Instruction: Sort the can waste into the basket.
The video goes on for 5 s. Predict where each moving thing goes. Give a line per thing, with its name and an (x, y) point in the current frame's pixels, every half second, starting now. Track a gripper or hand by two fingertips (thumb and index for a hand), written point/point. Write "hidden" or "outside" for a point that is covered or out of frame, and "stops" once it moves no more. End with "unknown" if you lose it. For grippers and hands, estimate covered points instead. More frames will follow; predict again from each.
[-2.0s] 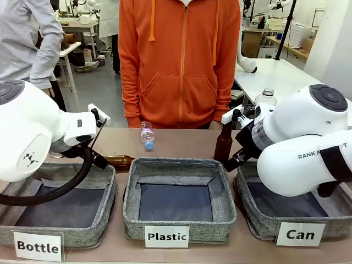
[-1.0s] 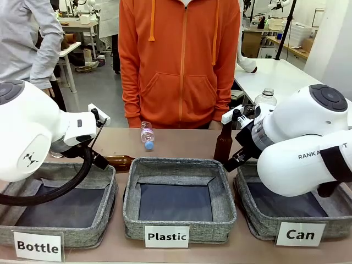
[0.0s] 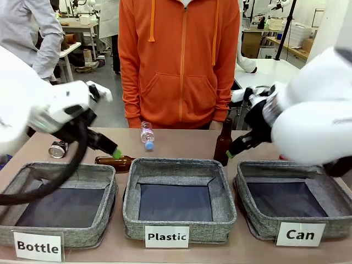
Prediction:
large clear plastic bottle: hidden (261, 116) (261, 116) (261, 116) (256, 115) (232, 127) (207, 139) (185, 153) (181, 209) stops
hand on the left: (141, 134)/(136, 141) (141, 134)/(136, 141) (141, 134)/(136, 141) (141, 134)/(136, 141) (141, 133)/(136, 141) (141, 132)/(137, 140) (142, 131)/(138, 139) (142, 130)/(139, 138) (151, 131)/(147, 138) (159, 131)/(155, 139) (147, 132)/(142, 140)
hand on the right: (210, 131)/(214, 139) (212, 130)/(216, 138) (220, 128)/(226, 133) (243, 110)/(272, 107) (246, 108)/(267, 114) (227, 118)/(241, 132) (209, 127)/(215, 150) (194, 135)/(190, 162) (204, 117)/(183, 127) (210, 120)/(215, 127) (217, 130)/(221, 137)
robot's left gripper: (119, 159)/(100, 148) (49, 120)/(41, 125) outside outside outside outside (26, 123)/(4, 132) (32, 117)/(11, 127) (68, 119)/(47, 125) (71, 137)/(50, 138) (74, 142)/(54, 143)
robot's right gripper: (249, 146)/(228, 156) (296, 131)/(279, 123) outside outside outside stops

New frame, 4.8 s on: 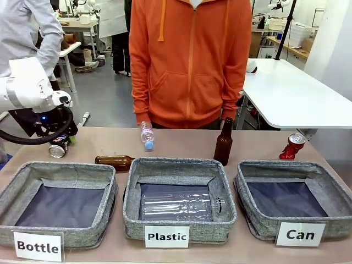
crushed black can: (62, 142) (62, 142) (60, 140) (50, 132) (33, 126) (11, 143) (11, 141) (103, 126) (221, 130) (256, 139) (277, 147)
brown glass bottle: (121, 163) (121, 163) (121, 163) (121, 163) (124, 159) (140, 135) (162, 107) (170, 97) (160, 98) (116, 132) (75, 173)
hand on the left: (151, 131)/(146, 139) (140, 134)/(136, 142) (138, 134)/(133, 142) (134, 132)/(128, 140) (132, 130)/(126, 138) (143, 131)/(134, 137) (162, 101)/(167, 112) (165, 93)/(178, 93) (154, 94)/(167, 92) (115, 121)/(113, 128) (85, 159)/(72, 173)
hand on the right: (221, 129)/(225, 136) (212, 131)/(216, 138) (211, 131)/(216, 138) (212, 131)/(217, 138) (215, 131)/(218, 138) (218, 130)/(222, 138) (218, 131)/(223, 138) (218, 131)/(222, 139) outside outside (218, 129)/(222, 137)
robot's left gripper: (73, 143)/(52, 143) (69, 144)/(60, 144) (65, 145)/(62, 145) (66, 139)/(58, 140) (41, 132)/(34, 133) outside (18, 160)/(18, 155) (117, 142)/(119, 132) (238, 148)/(244, 135) (271, 164)/(274, 153) (282, 163)/(284, 151)

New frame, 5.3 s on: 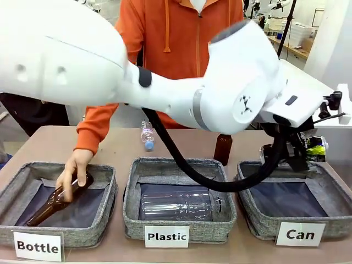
crushed black can: (294, 152) (292, 156) (290, 161) (288, 165) (286, 169) (284, 173) (282, 177) (280, 181) (278, 185) (276, 189) (274, 193)
brown glass bottle: (62, 199) (62, 200) (63, 202) (64, 203) (64, 205) (65, 206) (66, 208) (66, 209) (67, 211) (68, 212) (68, 213)
hand on the left: (82, 184)/(69, 201) (89, 179)/(77, 194) (97, 173)/(85, 188) (104, 167)/(93, 182) (111, 162)/(102, 175) (119, 156)/(110, 169) (126, 151)/(118, 162) (133, 145)/(126, 156) (141, 139)/(135, 150) (148, 134)/(143, 143) (154, 129)/(149, 138)
robot's left gripper: (307, 165)/(306, 154) (305, 178)/(297, 152) (309, 177)/(301, 151) (307, 163)/(296, 137) (257, 136)/(237, 122) (255, 135)/(234, 121) (251, 131)/(229, 120) (252, 141)/(232, 134) (178, 104)/(165, 121) (147, 121)/(136, 140) (147, 121)/(136, 140)
robot's right gripper: outside outside outside outside outside outside (341, 154)/(347, 126) (343, 154)/(349, 126) (315, 158)/(319, 131) (321, 150)/(328, 122) (324, 151)/(330, 123)

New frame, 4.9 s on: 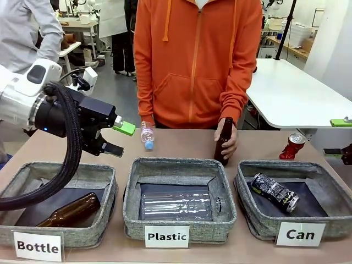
brown glass bottle: (224, 143) (213, 130) (195, 97) (191, 90) (138, 113) (82, 157) (59, 184) (59, 193) (59, 201) stops
hand on the left: (154, 129)/(150, 138) (153, 129)/(149, 137) (174, 111)/(179, 119) (188, 84)/(189, 104) (147, 105)/(133, 116) (100, 143)/(81, 146) (92, 152)/(78, 154) (114, 136)/(105, 139) (136, 119)/(131, 124) (136, 125)/(132, 131) (137, 130)/(132, 138)
hand on the right: (216, 139)/(223, 146) (207, 126)/(209, 133) (191, 90)/(186, 97) (188, 83)/(182, 92) (207, 115)/(209, 119) (219, 128)/(224, 130) (220, 128)/(226, 131) (217, 128)/(222, 133) (214, 129)/(218, 135) (213, 130)/(217, 137) (212, 132)/(216, 139)
robot's left gripper: (147, 121)/(136, 140) (147, 121)/(136, 140) (94, 106)/(87, 129) (36, 74)/(39, 101) (30, 103)/(36, 128) (31, 109)/(38, 134) (6, 101)/(16, 126) outside (19, 108)/(24, 131) (92, 121)/(87, 138) (77, 118)/(74, 137)
robot's right gripper: (324, 151)/(331, 123) (323, 151)/(330, 123) (322, 154)/(329, 126) (319, 153)/(325, 126) (321, 153)/(327, 125) (321, 153)/(327, 125) (321, 153)/(327, 125) (320, 153)/(326, 125) (320, 153)/(326, 125) outside outside

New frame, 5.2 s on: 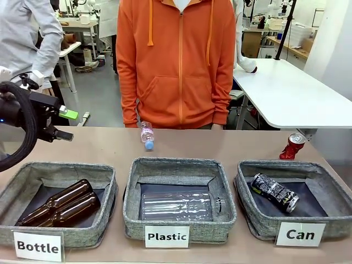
crushed red can: (293, 147) (293, 147) (293, 147) (293, 147) (293, 147) (293, 147) (293, 147) (293, 147) (290, 146) (297, 141) (318, 124)
small plastic bottle with blue cap: (147, 135) (147, 135) (147, 135) (149, 135) (156, 134) (163, 130) (171, 136) (180, 186) (182, 188) stops
hand on the left: (137, 133)/(133, 141) (146, 131)/(141, 139) (156, 124)/(151, 131) (161, 122)/(153, 130) (163, 127)/(151, 140) (166, 119)/(157, 141) (167, 117)/(163, 145) (161, 133)/(162, 163) (161, 123)/(166, 130) (156, 126)/(153, 133) (145, 129)/(141, 138)
robot's right gripper: outside (339, 146)/(340, 152) (334, 137)/(330, 146) (322, 137)/(321, 149) (312, 141)/(314, 156) (301, 144)/(303, 158) (291, 145)/(294, 158) (284, 145)/(287, 157) (279, 145)/(281, 150) (282, 141)/(283, 144) (298, 117)/(298, 117)

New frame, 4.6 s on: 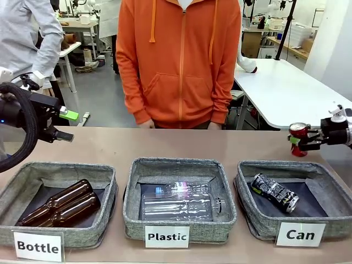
crushed red can: (299, 140) (322, 120) (316, 156) (314, 172) (311, 180) (308, 193) (310, 194) stops
hand on the left: (154, 128)/(150, 135) (143, 129)/(139, 139) (140, 132)/(136, 140) (142, 132)/(138, 141) (146, 132)/(141, 140) outside outside outside outside outside outside
hand on the right: (208, 131)/(212, 139) (209, 130)/(213, 137) (209, 131)/(213, 139) (211, 131)/(215, 138) (215, 130)/(219, 138) (223, 133)/(227, 140) outside outside outside outside outside
robot's right gripper: (284, 137)/(285, 139) (300, 121)/(300, 121) (295, 167)/(295, 167) (297, 179)/(304, 187) (296, 177)/(304, 187) (296, 169)/(310, 187) (277, 128)/(289, 133) (274, 124)/(284, 113) (272, 126)/(279, 115) stops

